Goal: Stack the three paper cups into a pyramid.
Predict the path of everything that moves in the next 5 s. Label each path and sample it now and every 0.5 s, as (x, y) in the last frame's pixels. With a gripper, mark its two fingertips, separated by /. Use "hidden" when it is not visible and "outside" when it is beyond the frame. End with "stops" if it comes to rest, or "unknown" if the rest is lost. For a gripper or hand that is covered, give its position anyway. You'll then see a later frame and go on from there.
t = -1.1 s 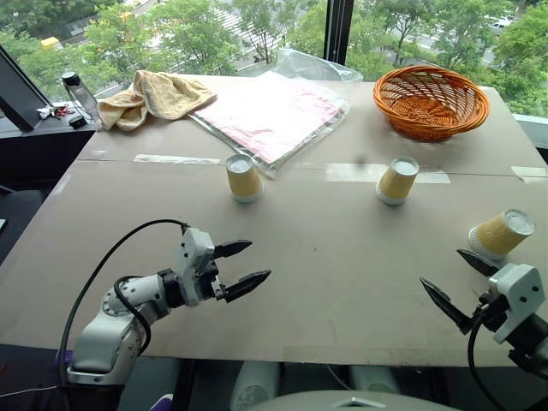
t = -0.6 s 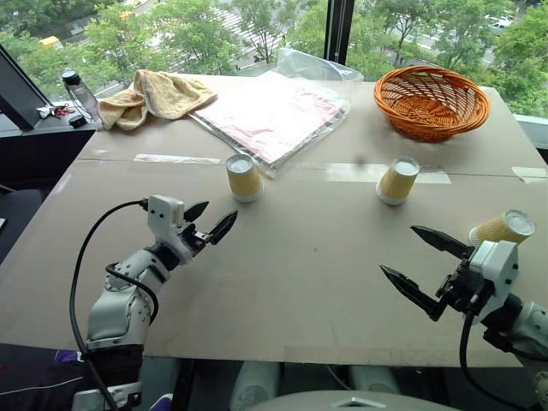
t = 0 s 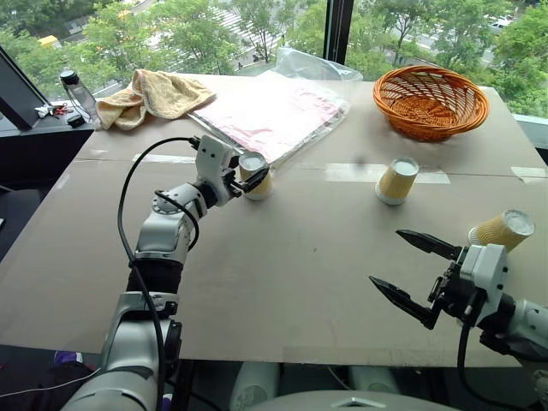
yellow paper cup: (255, 176) (287, 194) (302, 223) (301, 223) (301, 225) (299, 225) (295, 225) (301, 225) (297, 224) stops
yellow paper cup: (500, 235) (500, 235) (500, 235) (500, 235) (500, 235) (479, 226) (428, 204) (342, 233) (336, 228) stops
left gripper: (248, 157)/(270, 168) (278, 172)/(295, 186) (298, 198)/(312, 220) (293, 192)/(308, 218) (298, 199)/(307, 235) (306, 209)/(310, 253) (284, 182)/(299, 218) (234, 209)/(246, 239) (234, 215)/(246, 246) (240, 214)/(251, 246) (238, 216)/(250, 249)
right gripper: (369, 276)/(396, 231) (372, 274)/(402, 232) (372, 281)/(403, 238) (398, 260)/(439, 225) (456, 221)/(501, 207) (468, 211)/(499, 207) (420, 199)/(449, 186) (333, 237)/(354, 212) (331, 233)/(354, 199) (358, 190)/(385, 162) (379, 162)/(407, 153)

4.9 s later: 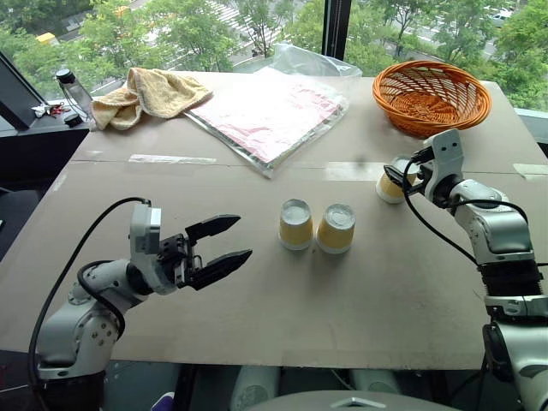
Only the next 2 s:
yellow paper cup: (396, 180) (377, 157) (321, 199) (325, 199) (327, 199)
left gripper: (241, 217)/(253, 250) (226, 212)/(240, 245) (200, 228)/(207, 261) (209, 234)/(222, 263) (218, 241)/(235, 266)
right gripper: (384, 166)/(410, 159) (362, 147)/(394, 128) (303, 199)/(327, 165) (329, 213)/(350, 173) (355, 229)/(375, 187)

